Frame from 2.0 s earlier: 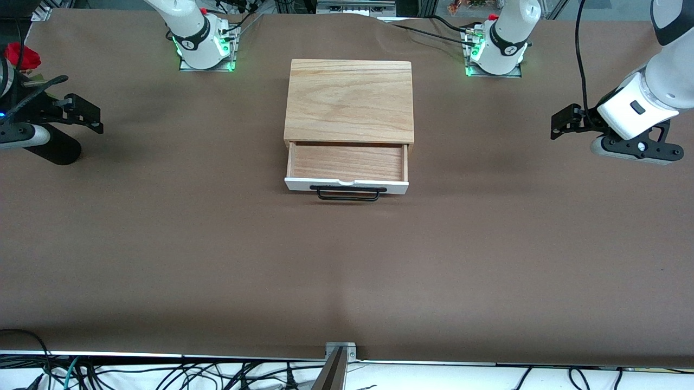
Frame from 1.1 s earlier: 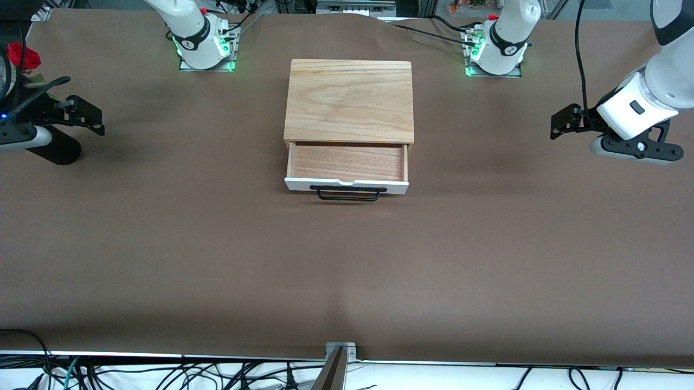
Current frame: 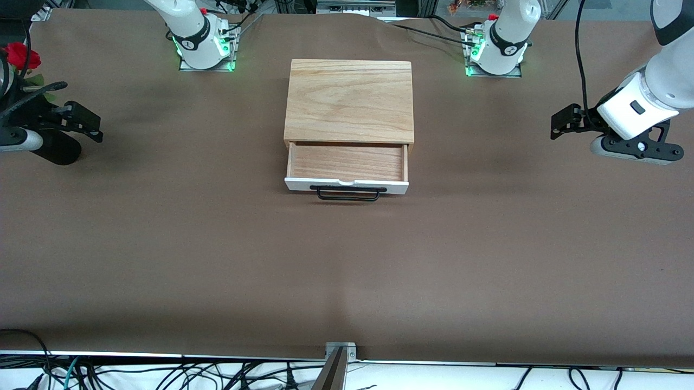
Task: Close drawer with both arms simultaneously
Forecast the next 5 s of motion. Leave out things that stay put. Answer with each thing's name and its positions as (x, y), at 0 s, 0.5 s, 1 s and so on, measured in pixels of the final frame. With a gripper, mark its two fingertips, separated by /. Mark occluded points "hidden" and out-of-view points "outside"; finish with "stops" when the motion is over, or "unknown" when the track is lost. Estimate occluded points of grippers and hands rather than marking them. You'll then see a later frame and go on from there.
robot's left gripper: (553, 136)/(595, 142) (553, 136)/(595, 142) (553, 136)/(595, 142) (550, 135)/(592, 142) (543, 136)/(584, 144) (495, 162)/(530, 173) (440, 183)/(470, 194) (413, 198)/(442, 209) (397, 206)/(426, 216) (387, 199)/(414, 208) (387, 192)/(413, 200)
robot's right gripper: (53, 142)/(99, 139) (53, 142)/(99, 139) (54, 143)/(100, 140) (54, 147)/(100, 144) (101, 158)/(141, 150) (194, 169)/(222, 156) (246, 181)/(268, 171) (275, 197)/(297, 189) (283, 198)/(305, 190) stops

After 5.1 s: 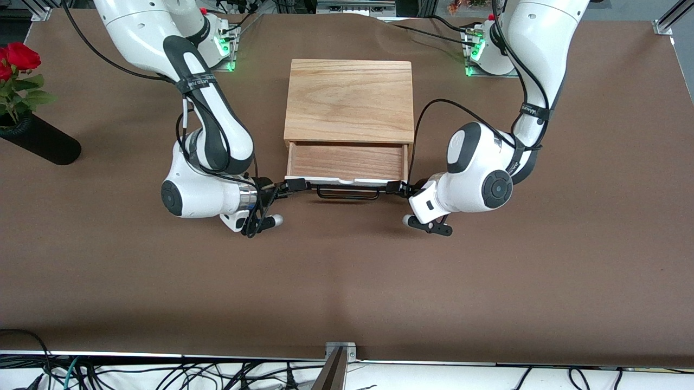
white-fronted wooden drawer: (347, 154) (347, 150) (348, 139) (348, 130) (349, 118) stops
robot's left gripper: (387, 191)/(414, 199) (387, 188)/(413, 195) (388, 176)/(415, 182) (386, 163)/(412, 169) (388, 151)/(415, 157) (388, 151)/(416, 155) (388, 151)/(416, 155) (404, 167)/(433, 172) (449, 198)/(481, 202) (488, 198)/(525, 202) (546, 172)/(589, 173)
robot's right gripper: (286, 194)/(308, 186) (288, 190)/(310, 182) (291, 180)/(312, 171) (293, 171)/(314, 163) (292, 164)/(312, 156) (290, 160)/(311, 152) (289, 165)/(310, 156) (264, 192)/(285, 184) (176, 209)/(206, 197) (119, 188)/(157, 174) (69, 158)/(112, 148)

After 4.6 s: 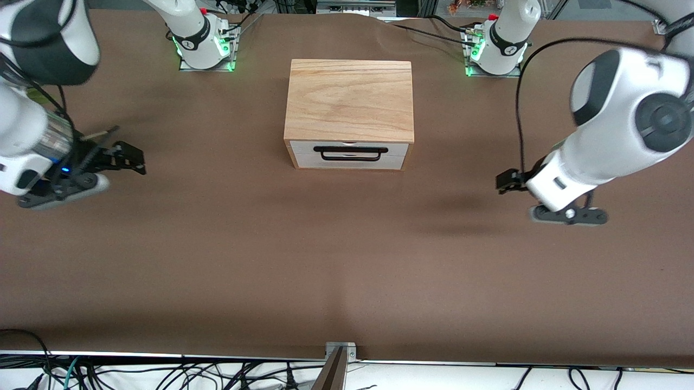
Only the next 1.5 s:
robot's left gripper: (501, 190)/(541, 193) (553, 168)/(597, 169) (566, 158)/(609, 158) (562, 144)/(605, 144)
robot's right gripper: (101, 183)/(141, 171) (67, 150)/(110, 140) stops

